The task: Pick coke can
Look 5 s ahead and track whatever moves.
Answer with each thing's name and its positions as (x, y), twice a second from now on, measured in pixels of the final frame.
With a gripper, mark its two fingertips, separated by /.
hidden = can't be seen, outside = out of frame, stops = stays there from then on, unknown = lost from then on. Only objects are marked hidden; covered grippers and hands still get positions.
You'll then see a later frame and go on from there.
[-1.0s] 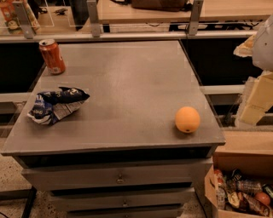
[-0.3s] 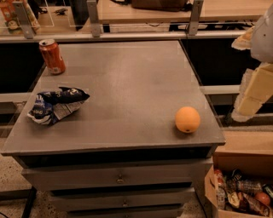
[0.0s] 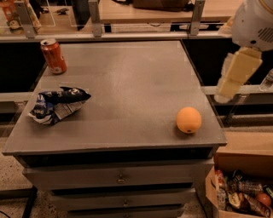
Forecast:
red coke can: (52, 57) (52, 57) (52, 57) (52, 57) (52, 57) (52, 57) (52, 57) (52, 57) (52, 57) (51, 57) (47, 58)
robot gripper with yellow fingers: (221, 100)/(219, 33) (183, 84)/(191, 27) (147, 75)/(164, 26) (124, 69)/(142, 24) (107, 67)/(128, 27) (87, 64)/(109, 31) (69, 65)/(93, 34) (52, 65)/(76, 37) (37, 67)/(63, 39) (30, 68)/(56, 39) (27, 68)/(52, 40)

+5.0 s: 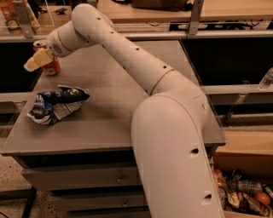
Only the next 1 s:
robot gripper with yellow fingers: (27, 68)/(52, 40) (31, 63)/(49, 43) (35, 59)/(46, 46)

